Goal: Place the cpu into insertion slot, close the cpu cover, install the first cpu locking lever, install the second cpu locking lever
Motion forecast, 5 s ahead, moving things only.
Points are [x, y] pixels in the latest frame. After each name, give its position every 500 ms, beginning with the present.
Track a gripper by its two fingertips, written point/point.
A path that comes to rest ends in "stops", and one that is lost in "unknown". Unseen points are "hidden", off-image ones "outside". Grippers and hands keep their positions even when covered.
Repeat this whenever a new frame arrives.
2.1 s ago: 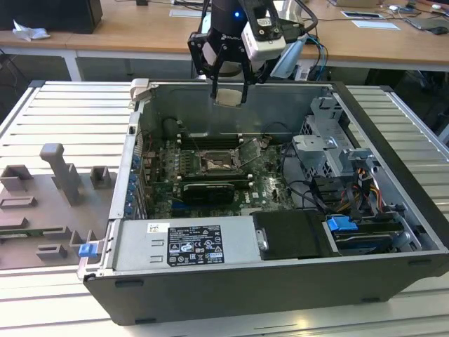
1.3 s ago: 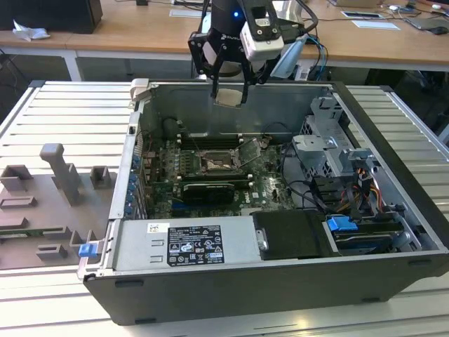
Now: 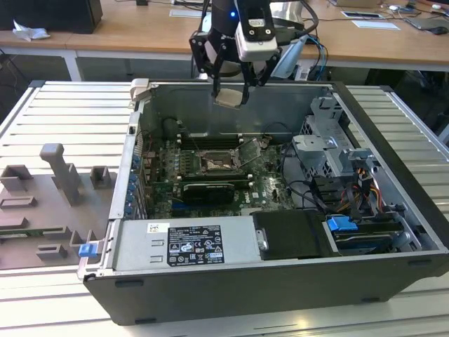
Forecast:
gripper: [243, 102]/[218, 96] [243, 103]/[219, 96] [243, 104]/[220, 96] [244, 104]/[221, 96] [244, 105]/[222, 96] [244, 106]/[223, 96] [244, 106]/[223, 96] [244, 107]/[224, 96] [244, 108]/[226, 96] stops

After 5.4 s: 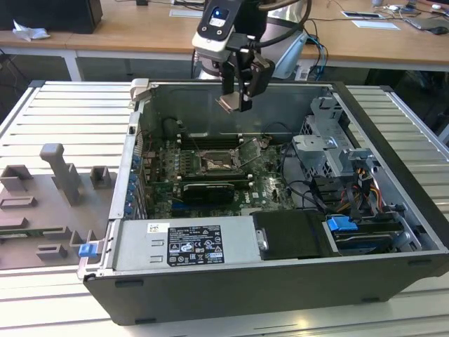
square silver CPU: [232, 102] [233, 103] [233, 104] [233, 105] [233, 105] [234, 107] [233, 110] [233, 113] [233, 116] stops
gripper: [244, 110]/[229, 97] [243, 111]/[229, 98] [243, 113]/[229, 99] [243, 113]/[230, 100] [243, 115]/[230, 101] [242, 117]/[230, 103] [241, 121]/[232, 107] [241, 123]/[231, 109] [241, 125]/[231, 110] stops

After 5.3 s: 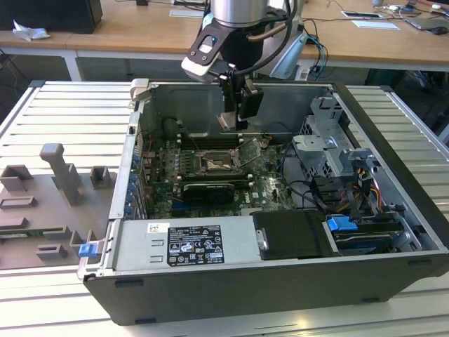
square silver CPU: [232, 120] [232, 122] [231, 124] [231, 126] [231, 128] [231, 129] [230, 130] [230, 132] [230, 135] [229, 137] [228, 139]
gripper: [240, 129]/[231, 115] [240, 131]/[231, 116] [240, 133]/[231, 118] [239, 135]/[230, 121] [239, 138]/[230, 123] [239, 138]/[230, 124] [238, 139]/[230, 125] [238, 140]/[231, 125] [237, 143]/[231, 128] [236, 146]/[231, 131] [235, 150]/[231, 134]

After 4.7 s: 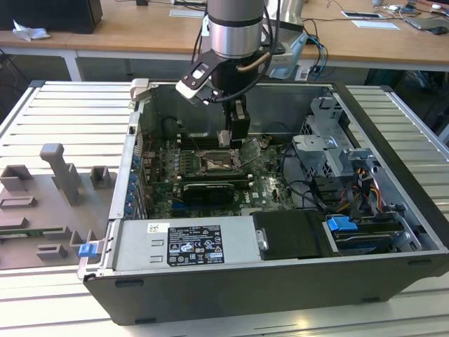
square silver CPU: [229, 138] [227, 140] [225, 141] [224, 141] [224, 142] [223, 145] [222, 147] [221, 149] [220, 152] [219, 154] [218, 156]
gripper: [235, 148]/[232, 133] [232, 150]/[229, 135] [230, 150]/[227, 135] [229, 151]/[227, 135] [229, 151]/[226, 136] [227, 154]/[225, 139] [227, 157]/[224, 142] [225, 161]/[222, 146] [223, 163]/[220, 148] stops

